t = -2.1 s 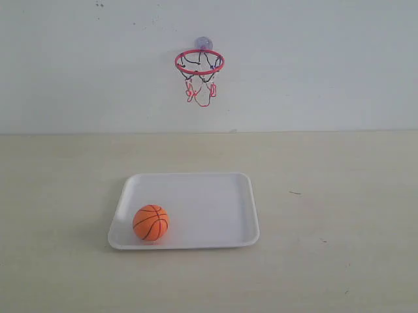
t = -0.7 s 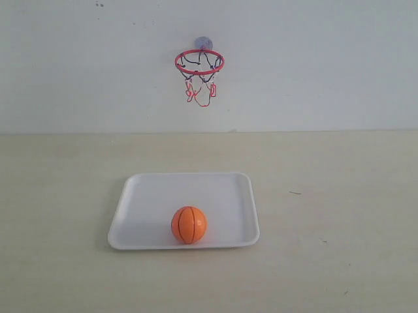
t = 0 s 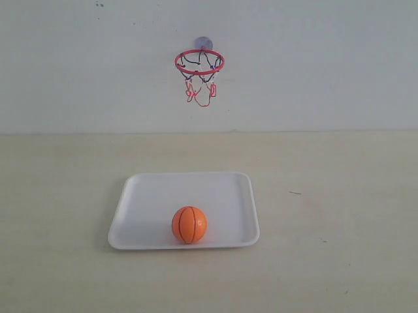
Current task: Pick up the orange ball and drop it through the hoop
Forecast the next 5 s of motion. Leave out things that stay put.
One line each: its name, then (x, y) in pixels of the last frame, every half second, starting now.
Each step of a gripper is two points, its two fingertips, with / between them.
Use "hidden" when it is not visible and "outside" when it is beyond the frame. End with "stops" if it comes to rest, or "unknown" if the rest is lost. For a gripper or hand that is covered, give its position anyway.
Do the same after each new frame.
small orange basketball: (189, 225) (189, 225) (189, 225) (189, 225) (189, 225) (188, 225) (186, 225) (187, 217) (200, 179) (230, 120) (272, 48)
robot's right gripper: outside (399, 115)/(399, 115) (311, 150)/(311, 150) (214, 176)/(218, 172) (158, 190)/(201, 170) (166, 224)/(209, 208) (164, 231)/(206, 217) (168, 226)/(198, 219) (172, 202)/(200, 186) (252, 137)/(273, 110) (285, 53)/(309, 59)

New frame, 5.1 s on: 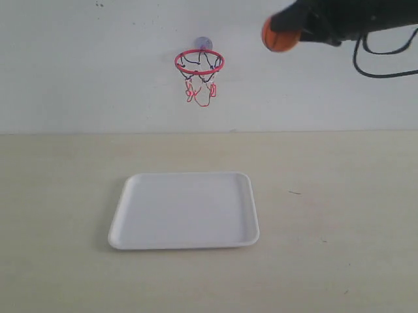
small orange basketball: (280, 34) (240, 16) (215, 8) (213, 16) (210, 23) (208, 35) (204, 31) (200, 33) (203, 53) (197, 96) (190, 136)
robot's right gripper: (268, 21)/(289, 31) (230, 8)/(244, 20) (212, 5)/(226, 16) (203, 22)/(222, 27) (201, 24)/(222, 23) (196, 31)/(217, 28) (193, 31)/(214, 29) (190, 32)/(211, 29) (193, 30)/(215, 31) (204, 30)/(206, 31) (236, 47)/(236, 47)

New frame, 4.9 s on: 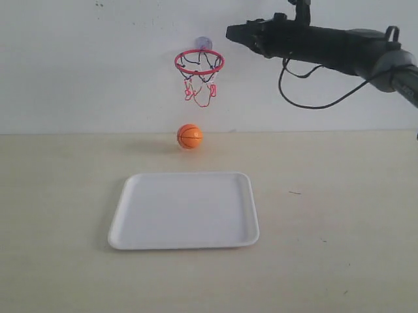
small orange basketball: (189, 136) (194, 136) (199, 135) stops
robot's right gripper: (228, 32)/(228, 32) (262, 87)/(262, 88) (287, 222)/(287, 222) outside (306, 279)/(306, 279) (406, 88)/(407, 88) outside outside outside outside outside

